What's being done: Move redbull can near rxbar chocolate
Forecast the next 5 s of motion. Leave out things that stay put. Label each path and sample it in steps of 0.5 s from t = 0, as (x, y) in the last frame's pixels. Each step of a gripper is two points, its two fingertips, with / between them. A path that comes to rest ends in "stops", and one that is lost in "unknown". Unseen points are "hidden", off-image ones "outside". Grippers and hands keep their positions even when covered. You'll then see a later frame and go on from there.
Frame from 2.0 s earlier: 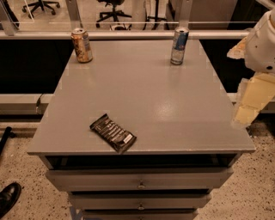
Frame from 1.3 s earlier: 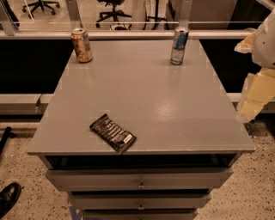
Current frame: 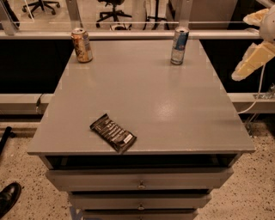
robot gripper: (235, 78)/(245, 20) (228, 76)/(243, 21) (220, 69)/(241, 21) (207, 65)/(233, 25) (196, 61)/(224, 26) (186, 57)/(215, 27) (177, 53)/(206, 28) (173, 50)/(198, 31) (170, 47)/(189, 33) (172, 44)/(182, 36) (173, 39)/(180, 32)

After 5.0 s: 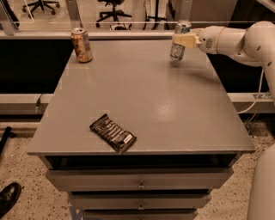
blue and silver Red Bull can: (180, 41) (179, 36) (175, 40) (167, 56) (157, 77) (143, 93) (128, 104) (124, 105) (124, 101) stops
robot gripper: (173, 39)/(180, 32) (172, 33)/(179, 27) (168, 38)/(176, 30) (160, 56)/(167, 44) (150, 78)/(157, 63) (136, 95)/(143, 78) (122, 107)/(128, 89) (118, 108)/(125, 90) (117, 104)/(123, 86) (117, 104)/(123, 85) (125, 113)/(123, 80)

